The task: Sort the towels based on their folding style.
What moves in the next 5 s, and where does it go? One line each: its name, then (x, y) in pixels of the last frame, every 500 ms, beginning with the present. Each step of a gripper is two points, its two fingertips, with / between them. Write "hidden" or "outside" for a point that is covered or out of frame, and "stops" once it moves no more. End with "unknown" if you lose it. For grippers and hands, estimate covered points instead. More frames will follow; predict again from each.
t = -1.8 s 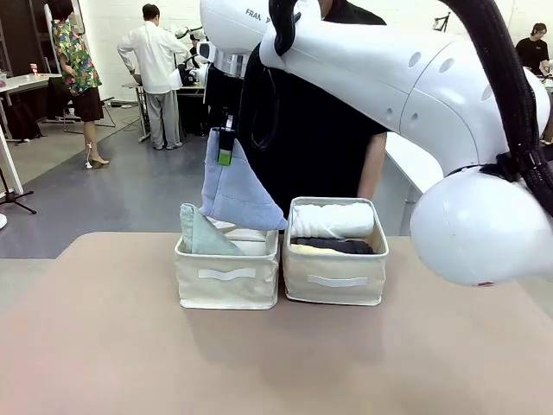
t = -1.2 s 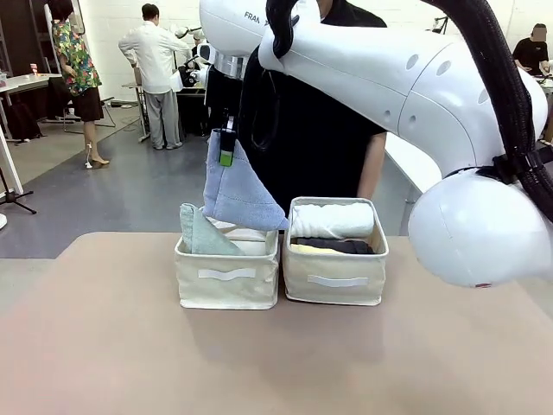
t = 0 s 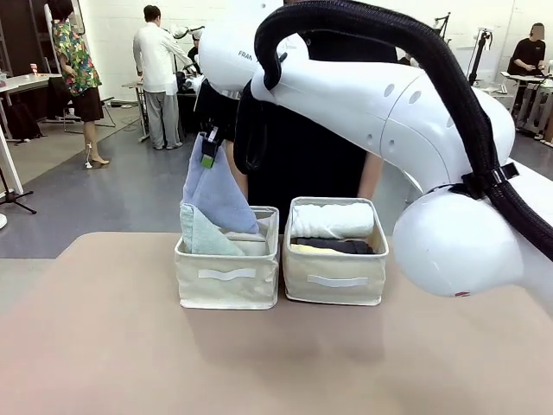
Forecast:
blue triangle-folded towel: (214, 193) (225, 215) (228, 227) (229, 233) stops
robot's right gripper: (209, 160)/(207, 164) (216, 183)/(214, 187) (219, 204)/(217, 207) (218, 215)/(217, 219) (216, 219)/(214, 222) (214, 219)/(212, 225) (216, 212)/(211, 226) (217, 208)/(211, 225) (217, 194)/(211, 213) (214, 187)/(208, 207) (211, 157)/(204, 178)

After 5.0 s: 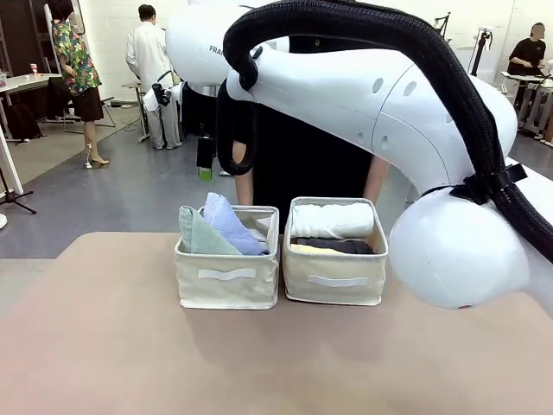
robot's right gripper: (211, 157)/(204, 178) (231, 159)/(224, 178) (338, 101)/(321, 116) (446, 135)/(426, 148) (467, 182)/(444, 205) (460, 186)/(437, 208) (465, 179)/(446, 201) (550, 147)/outside outside outside outside

